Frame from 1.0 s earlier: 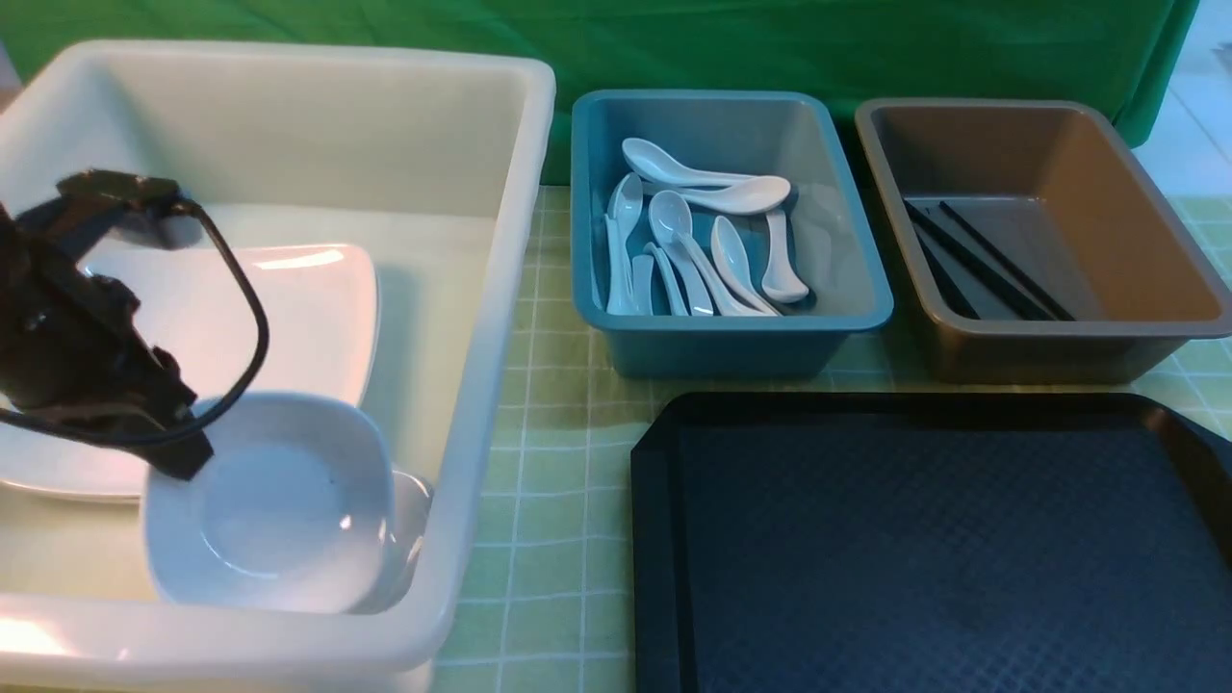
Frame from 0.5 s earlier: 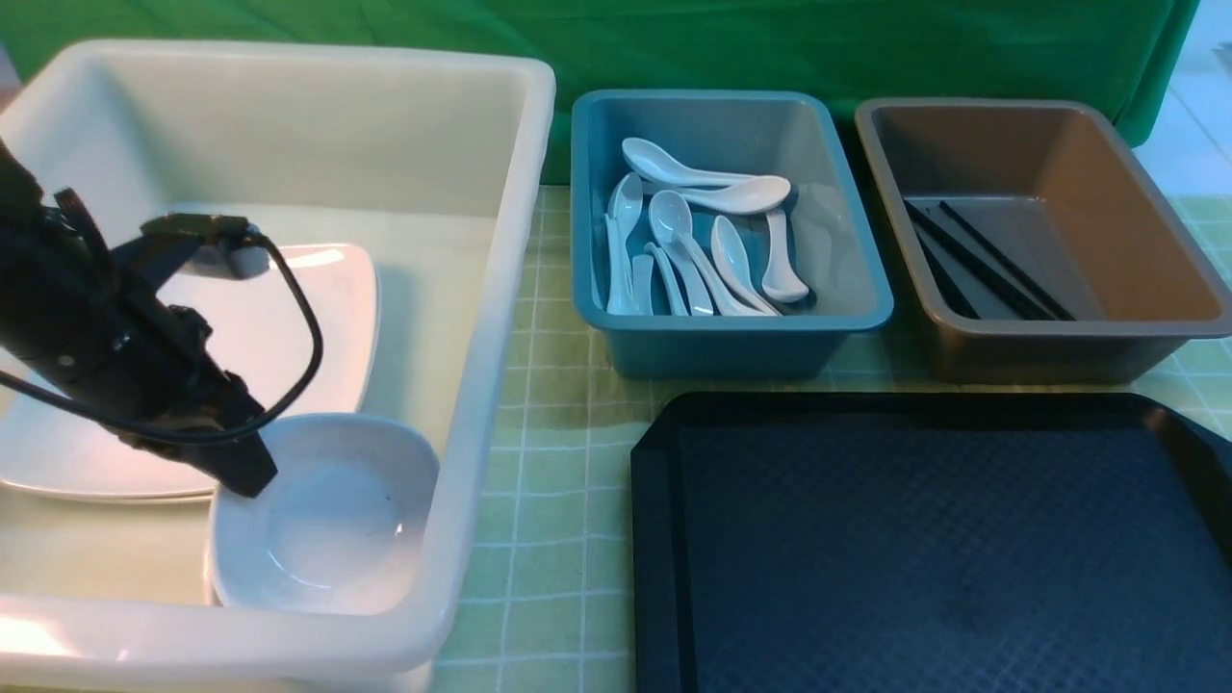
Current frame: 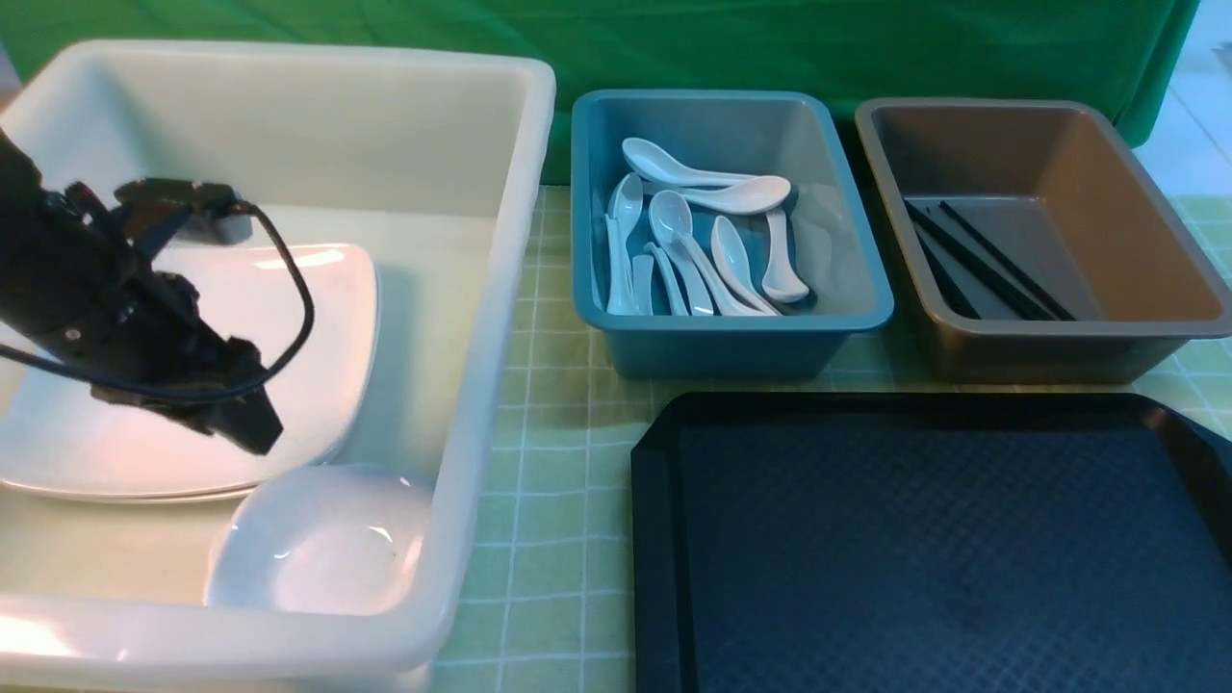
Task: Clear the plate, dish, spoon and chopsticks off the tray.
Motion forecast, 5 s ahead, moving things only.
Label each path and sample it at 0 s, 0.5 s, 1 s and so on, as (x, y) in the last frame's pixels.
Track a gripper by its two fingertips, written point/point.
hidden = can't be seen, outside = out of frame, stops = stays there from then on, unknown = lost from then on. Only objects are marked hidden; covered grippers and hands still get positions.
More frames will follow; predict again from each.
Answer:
robot's left gripper: (226, 417)/(270, 429) (182, 252)/(188, 252) (75, 246)/(75, 246) (56, 221)/(56, 221) (56, 218)/(56, 218) (58, 242)/(58, 242) outside outside outside outside outside

